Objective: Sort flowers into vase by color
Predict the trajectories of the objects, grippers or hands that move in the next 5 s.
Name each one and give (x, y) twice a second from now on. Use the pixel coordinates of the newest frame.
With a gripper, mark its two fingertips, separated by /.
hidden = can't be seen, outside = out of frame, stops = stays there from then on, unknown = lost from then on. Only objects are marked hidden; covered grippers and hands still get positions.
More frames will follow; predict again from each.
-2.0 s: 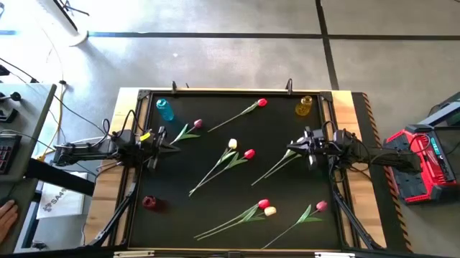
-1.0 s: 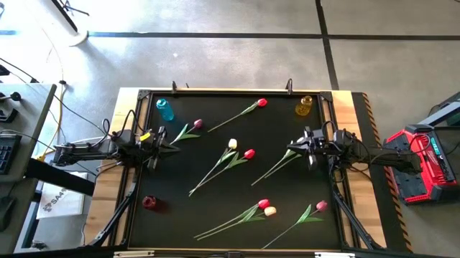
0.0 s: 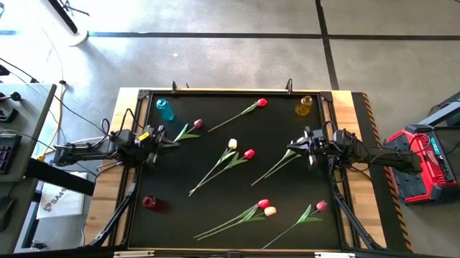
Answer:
purple tulip: (174, 141) (174, 141) (174, 141) (174, 141) (174, 141) (174, 141) (172, 136) (165, 111) (158, 87) (153, 67) (155, 70)
left gripper: (180, 143)/(180, 145) (179, 136)/(179, 138) (183, 130)/(183, 133) (195, 124)/(195, 128) (201, 126)/(197, 133) (204, 130)/(197, 139) (202, 128)/(196, 135) (185, 106)/(181, 112) (167, 85)/(165, 89) (154, 68)/(154, 70) (156, 68)/(156, 71)
right gripper: (287, 147)/(287, 145) (287, 147)/(287, 145) (292, 126)/(293, 124) (292, 125)/(293, 123) (285, 123)/(285, 121) (277, 121)/(277, 119) stops

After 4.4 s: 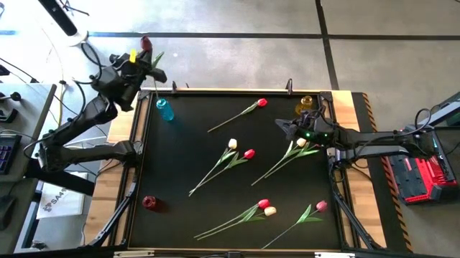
purple tulip: (152, 67) (155, 69) (157, 75) (158, 86) (157, 89) (163, 90) stops
left gripper: (153, 67)/(153, 70) (155, 68)/(155, 71) (158, 73)/(158, 75) (160, 80)/(159, 85) (161, 77)/(158, 89) (159, 82)/(157, 91) (163, 83)/(165, 92) (167, 84)/(172, 93) (174, 89)/(179, 99) (183, 98)/(186, 110) (192, 109)/(193, 122)
right gripper: (275, 121)/(275, 119) (274, 123)/(275, 121) (274, 124)/(275, 122) (274, 123)/(274, 121) (273, 124)/(274, 122) (274, 125)/(275, 123) (280, 138)/(280, 134) (286, 150)/(285, 145) (286, 160)/(282, 154) (286, 164)/(280, 158) (292, 164)/(286, 156)

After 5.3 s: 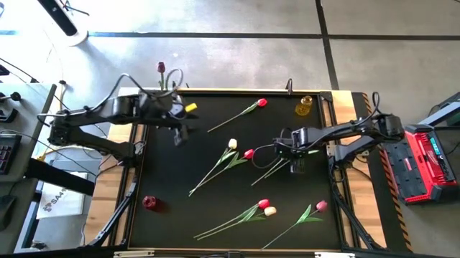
purple tulip: (295, 157) (295, 157) (295, 157) (295, 158) (294, 158) (284, 154) (268, 141) (249, 130) (238, 125) (225, 121) (200, 110)
white tulip: (280, 161) (280, 161) (280, 161) (280, 161) (275, 161) (267, 162) (261, 162) stops
left gripper: (199, 116)/(199, 129) (206, 124)/(206, 135) (205, 124)/(206, 135) (204, 123)/(204, 135) (202, 121)/(202, 134) (207, 119)/(208, 132) (220, 119)/(223, 130) (227, 119)/(230, 129) (228, 116)/(230, 124) (218, 111)/(218, 115) (195, 103)/(195, 107)
right gripper: (295, 163)/(289, 155) (292, 163)/(287, 156) (290, 162)/(287, 157) (293, 160)/(290, 158) (293, 159)/(291, 158) (284, 158)/(282, 156) (270, 148)/(269, 146) (253, 137)/(252, 134) (239, 129)/(239, 127) (238, 131)/(239, 128) (241, 135)/(243, 129)

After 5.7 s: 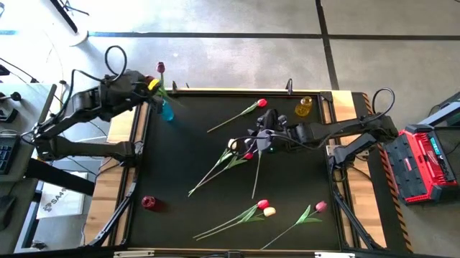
purple tulip: (164, 94) (157, 90) (152, 86) (152, 85) (147, 82) (150, 82) (151, 81) (154, 85) (159, 90) stops
left gripper: (162, 92)/(162, 95) (156, 88)/(156, 91) (152, 85)/(152, 87) (152, 84)/(152, 87) (147, 80)/(147, 82) (150, 80)/(150, 82) (151, 79)/(151, 81) (153, 78)/(155, 83) (156, 78)/(161, 86) (146, 72)/(155, 79) (169, 91)/(174, 99)
right gripper: (245, 140)/(248, 130) (243, 136)/(248, 125) (242, 133)/(248, 121) (243, 132)/(248, 120) (243, 131)/(248, 120) (243, 131)/(248, 120) (243, 131)/(248, 120) (243, 131)/(248, 120) (243, 131)/(248, 120) (254, 145)/(255, 133) (265, 166)/(262, 155)

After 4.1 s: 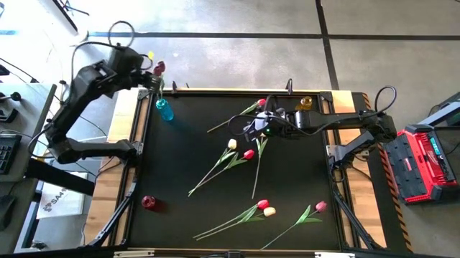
left gripper: (157, 77)/(162, 86) (144, 70)/(153, 77) (175, 96)/(180, 105) (186, 110)/(189, 120) (197, 124)/(198, 135) (205, 136)/(205, 147) stops
right gripper: (243, 131)/(248, 120) (257, 148)/(257, 136) (267, 171)/(263, 159) (278, 191)/(273, 181) (289, 212)/(283, 202) (297, 228)/(290, 219) (293, 227)/(287, 220) (290, 224)/(286, 220) (289, 221)/(287, 219) stops

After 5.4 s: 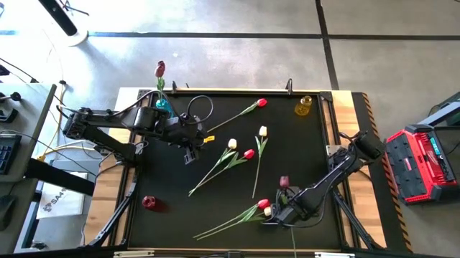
purple tulip: (290, 217) (272, 197) (254, 161) (236, 141) (229, 138) (219, 132) (196, 116) (161, 93) (149, 81) stops
left gripper: (205, 137)/(204, 149) (208, 136)/(208, 149) (224, 136)/(225, 148) (228, 133)/(231, 145) (226, 137)/(227, 141) (218, 131)/(219, 134) (196, 115)/(196, 118) (162, 94)/(162, 96) (150, 83)/(150, 86) stops
right gripper: (290, 219)/(288, 216) (273, 206)/(274, 203) (257, 171)/(259, 169) (241, 148)/(242, 146) (233, 145)/(234, 142) (232, 146)/(235, 133) (239, 144)/(243, 129) (245, 141)/(252, 128) (245, 139)/(252, 125) (242, 143)/(250, 128) (239, 147)/(248, 132)

